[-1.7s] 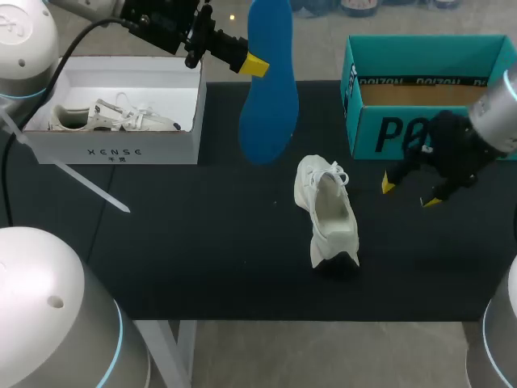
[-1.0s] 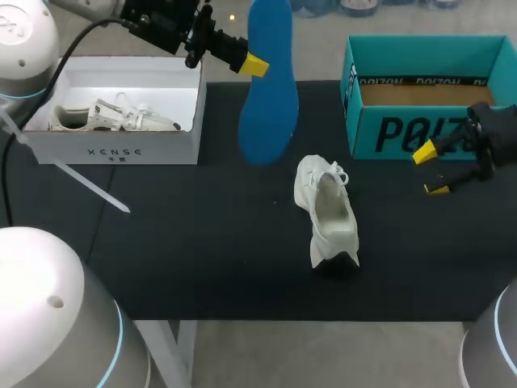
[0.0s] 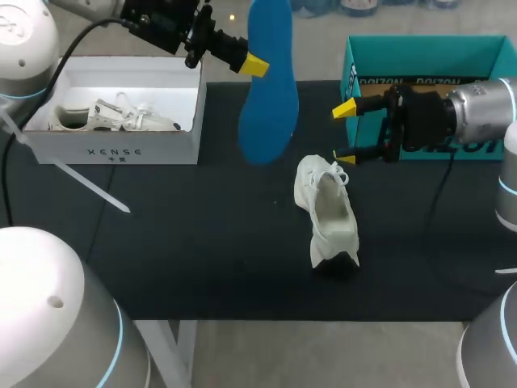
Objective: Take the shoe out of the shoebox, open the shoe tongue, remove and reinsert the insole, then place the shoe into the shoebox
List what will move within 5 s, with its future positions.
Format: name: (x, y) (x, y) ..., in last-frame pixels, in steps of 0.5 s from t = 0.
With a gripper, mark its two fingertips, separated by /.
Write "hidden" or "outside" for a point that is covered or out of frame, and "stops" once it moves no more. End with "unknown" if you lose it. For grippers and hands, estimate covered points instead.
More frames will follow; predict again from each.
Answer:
blue and black insole: (269, 81) (269, 81) (269, 81) (269, 81) (269, 81) (270, 79) (255, 106) (242, 151) (254, 170) (244, 158) (241, 164)
robot's left gripper: (265, 69)/(264, 70) (265, 69)/(264, 70) (265, 69)/(264, 70) (265, 69)/(264, 70) (265, 69)/(264, 70) (265, 69)/(264, 70) (249, 99)/(249, 101) (234, 146)/(233, 149) (245, 169)/(244, 171) (236, 156)/(236, 159) (232, 163)/(232, 166)
robot's right gripper: (334, 116)/(336, 153) (305, 96)/(308, 136) stops

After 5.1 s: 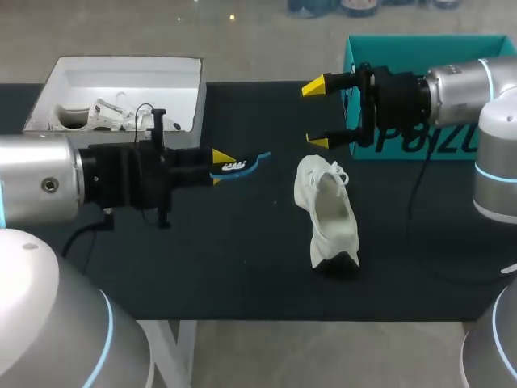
blue and black insole: (241, 166) (240, 166) (244, 170) (255, 163) (268, 153) (282, 143) (300, 135) (310, 133) stops
robot's left gripper: (232, 164)/(232, 166) (231, 164)/(231, 166) (237, 168)/(236, 171) (240, 163)/(240, 165) (261, 161)/(261, 163) (275, 146)/(274, 148) (295, 140)/(295, 142) (307, 136)/(307, 138) (306, 138)/(305, 140) (289, 124)/(284, 155) (252, 109)/(243, 153)
robot's right gripper: (302, 94)/(306, 135) (302, 94)/(306, 135) (302, 94)/(306, 135) (302, 94)/(306, 135) (302, 94)/(306, 135) (302, 94)/(306, 135) (302, 94)/(306, 135) (303, 108)/(305, 122) (303, 114)/(303, 117) stops

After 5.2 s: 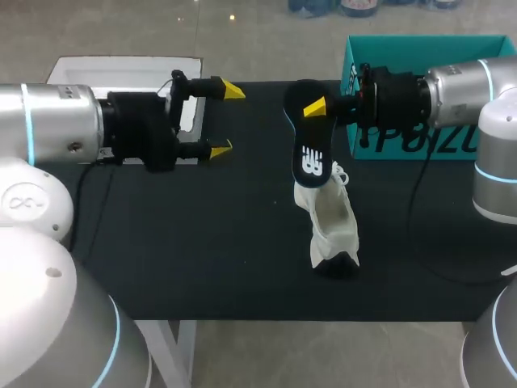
blue and black insole: (310, 131) (310, 131) (310, 131) (310, 131) (310, 131) (310, 131) (310, 131) (310, 131) (310, 131) (312, 132) (320, 138)
robot's left gripper: (240, 96)/(229, 142) (219, 77)/(198, 125) (228, 65)/(193, 110) (247, 56)/(199, 92) (250, 59)/(196, 87) (254, 57)/(197, 78) (279, 33)/(223, 43) (293, 18)/(237, 23) (300, 27)/(244, 32) stops
robot's right gripper: (304, 114)/(304, 116) (304, 114)/(304, 116) (304, 114)/(304, 116) (304, 114)/(304, 116) (304, 114)/(304, 116) (304, 114)/(304, 116) (304, 114)/(304, 116) (304, 114)/(304, 116) (304, 114)/(304, 116) (304, 114)/(304, 116) (314, 121)/(314, 123)

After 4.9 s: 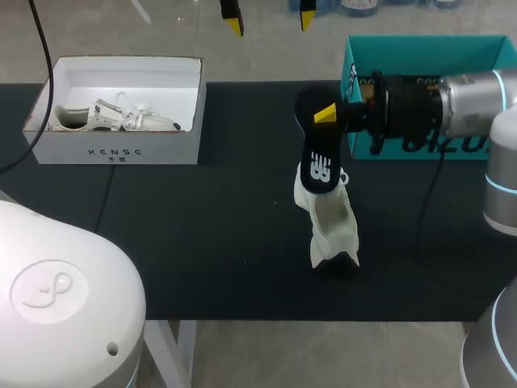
robot's left gripper: (299, 28)/(243, 33) (299, 28)/(243, 33) (299, 28)/(243, 33) (310, 12)/(257, 30) (276, 43)/(232, 71) (263, 62)/(234, 102) (254, 81)/(244, 124) (252, 97)/(259, 138) (274, 105)/(277, 145) (297, 105)/(297, 144) (305, 114)/(304, 134)

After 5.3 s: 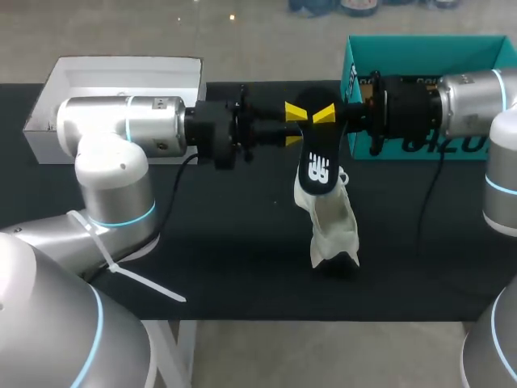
blue and black insole: (319, 138) (320, 139) (317, 140) (312, 143) (312, 147) (308, 148) (307, 150) stops
robot's left gripper: (306, 118)/(306, 132) (310, 125)/(310, 127) (309, 125)/(309, 126) (301, 128)/(301, 130) (300, 134)/(300, 136) (298, 132)/(297, 134) (297, 135)/(297, 137) stops
robot's right gripper: (313, 120)/(313, 123) (313, 120)/(313, 123) (322, 115)/(325, 134) (364, 118)/(378, 149) (379, 114)/(400, 137) (383, 148)/(408, 160) (425, 174)/(444, 171) (436, 173)/(455, 171) (442, 185)/(459, 166) (475, 186)/(492, 159) (477, 183)/(495, 155)

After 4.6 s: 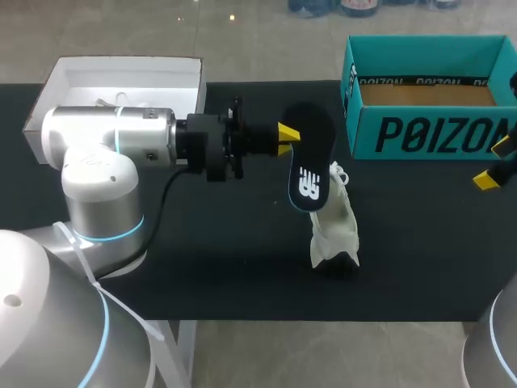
blue and black insole: (309, 154) (308, 154) (311, 154) (311, 154) (311, 158) (311, 169) (319, 190) (328, 214) (337, 230) stops
robot's left gripper: (299, 139)/(299, 141) (297, 139)/(297, 141) (299, 139)/(299, 141) (299, 139)/(299, 141) (299, 139)/(299, 141) (301, 152)/(300, 153) (308, 187)/(308, 190) (318, 211)/(318, 213) (326, 218)/(325, 220) (330, 222)/(330, 224) (324, 222)/(323, 224)

